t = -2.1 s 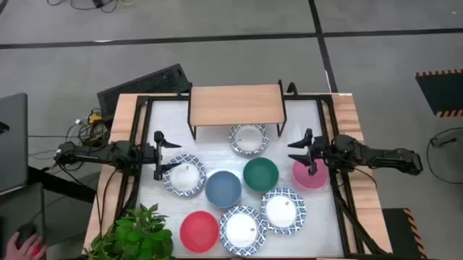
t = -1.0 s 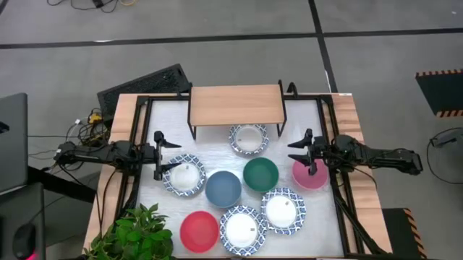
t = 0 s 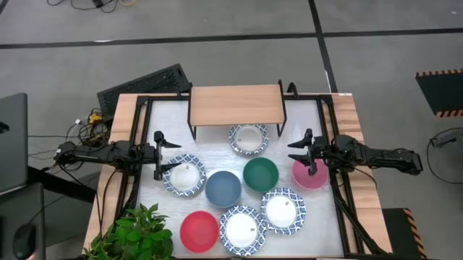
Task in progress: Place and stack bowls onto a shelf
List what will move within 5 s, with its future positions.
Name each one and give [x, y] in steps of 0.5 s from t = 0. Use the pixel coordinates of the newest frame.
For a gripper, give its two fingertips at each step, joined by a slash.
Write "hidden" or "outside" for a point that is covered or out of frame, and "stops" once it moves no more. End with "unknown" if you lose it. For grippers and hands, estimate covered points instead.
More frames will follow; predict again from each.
left gripper: [182, 147]/[181, 163] [181, 144]/[180, 155] [180, 141]/[180, 146] [179, 138]/[179, 142] [177, 136]/[178, 140] [172, 131]/[173, 134] [165, 126]/[166, 128] [155, 122]/[156, 123] [158, 126]/[158, 129] stops
right gripper: [287, 145]/[287, 155] [288, 141]/[287, 151] [289, 137]/[287, 146] [288, 139]/[288, 144] [288, 139]/[289, 142] [294, 135]/[294, 138] [303, 129]/[303, 132] [297, 146]/[300, 149] [300, 158]/[303, 162] stops

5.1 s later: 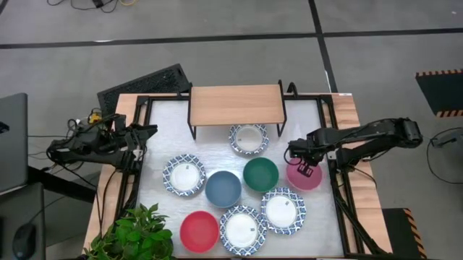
pink bowl: [305, 173] [300, 159] [272, 141] [243, 124] [215, 106] [212, 104] stops
right gripper: [299, 161]/[301, 163] [298, 145]/[300, 147] [274, 129]/[275, 131] [250, 113]/[250, 115] [226, 97]/[225, 99] [226, 94]/[222, 98] [235, 86]/[232, 91] [244, 127]/[244, 132] [245, 146]/[247, 152] [246, 148]/[247, 154] [248, 146]/[249, 151]

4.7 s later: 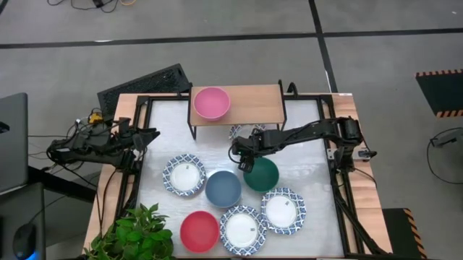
blue and white patterned bowl: [248, 135] [248, 131] hidden hidden [255, 96] stops
right gripper: [247, 147]/[249, 154] [248, 146]/[249, 148] [246, 142]/[247, 144] [249, 133]/[249, 135] [255, 119]/[255, 121] [257, 113]/[258, 115] [256, 112]/[257, 115] [255, 109]/[256, 114] [240, 125]/[242, 130] [218, 146]/[222, 151] [201, 162]/[205, 167]

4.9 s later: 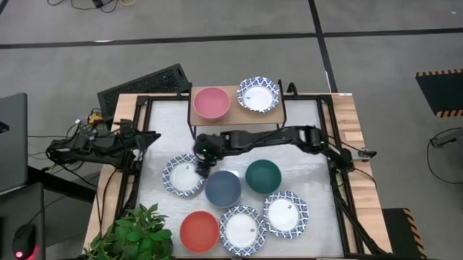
blue and white patterned bowl: [184, 175] [189, 168] [184, 170] [183, 172] [184, 173] [185, 172] [188, 170] [192, 165] [208, 146] [242, 95] [256, 81]
right gripper: [201, 162]/[205, 166] [201, 164]/[205, 169] [199, 161]/[204, 166] [197, 160]/[202, 163] [196, 160]/[201, 161] [198, 161]/[201, 161] [200, 160]/[202, 160] [205, 154]/[208, 154] [225, 134]/[227, 134] [260, 89]/[263, 89] [271, 73]/[273, 73]

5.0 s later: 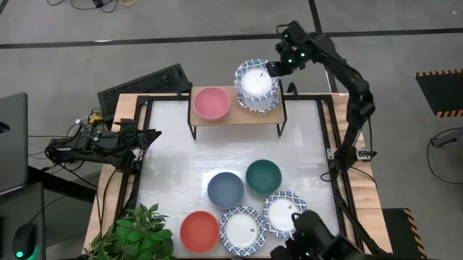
blue and white patterned bowl: [256, 81] [254, 87] [252, 91] stops
blue and white patterned bowl: [286, 214] [286, 214] [286, 214] [286, 214] [286, 214] [286, 214] [286, 214] [286, 214] [288, 214] [291, 217] [292, 201]
right gripper: [271, 73]/[273, 73] [268, 77]/[271, 77] [269, 79]/[273, 79] [277, 90]/[281, 90] [285, 123]/[289, 124] [289, 170]/[294, 170] [297, 196]/[302, 197] [296, 207]/[302, 209] [298, 210]/[301, 211] [302, 210]/[304, 211] [307, 193]/[309, 194]

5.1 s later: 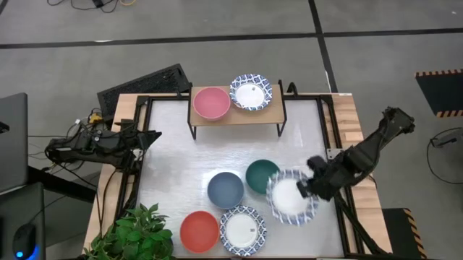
blue and white patterned bowl: [292, 197] [277, 154] [262, 111] [251, 79] [252, 84] [251, 89] stops
right gripper: [308, 189]/[310, 190] [293, 149]/[295, 150] [278, 109]/[280, 109] [265, 77]/[267, 78] [266, 79]/[268, 80] [266, 79]/[270, 81] [269, 94]/[274, 97] [274, 114]/[278, 116] [272, 149]/[277, 152] [268, 188]/[273, 191] [265, 211]/[270, 215]

